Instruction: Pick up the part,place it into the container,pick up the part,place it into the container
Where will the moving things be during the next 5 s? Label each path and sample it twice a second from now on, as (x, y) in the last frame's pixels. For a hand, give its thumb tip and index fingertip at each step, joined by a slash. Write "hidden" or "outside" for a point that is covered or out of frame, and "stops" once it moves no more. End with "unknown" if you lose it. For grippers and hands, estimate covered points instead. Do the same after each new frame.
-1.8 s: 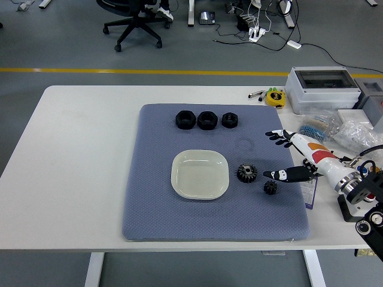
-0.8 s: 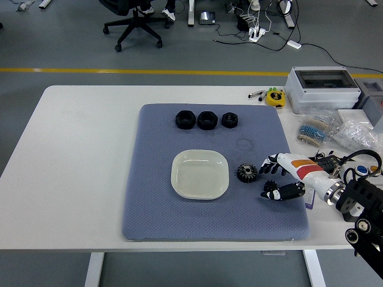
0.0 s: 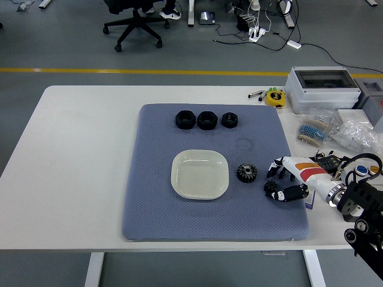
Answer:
small black gear: (271, 188) (271, 188) (268, 189) (263, 185) (241, 170) (203, 166) (188, 182) stops
white and black robot hand: (266, 194)/(267, 176) (266, 194)/(269, 180) (264, 195)/(269, 183) (258, 192)/(265, 179) (235, 177)/(243, 163) (197, 168)/(204, 150) (189, 170)/(194, 143) (209, 165)/(216, 129) (234, 179)/(238, 151) (240, 182)/(244, 158) (242, 182)/(248, 161)

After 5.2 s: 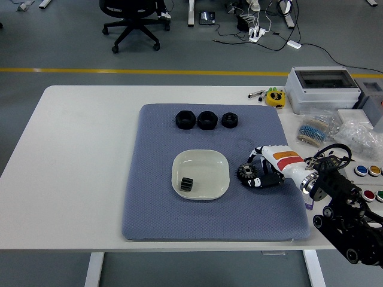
small black gear: (187, 184) (187, 184) (187, 184) (187, 184) (187, 184) (187, 184) (199, 179) stops
large dark metal gear: (247, 173) (247, 173) (247, 175) (247, 165) (224, 155) (215, 160) (214, 169) stops
white and black robot hand: (242, 182)/(248, 163) (242, 182)/(250, 164) (241, 180)/(251, 166) (241, 170)/(251, 157) (218, 160)/(229, 146) (207, 166)/(219, 151) (207, 170)/(214, 149) (220, 148)/(232, 126) (244, 127)/(251, 114) (295, 117)/(284, 119) (308, 116)/(292, 121)

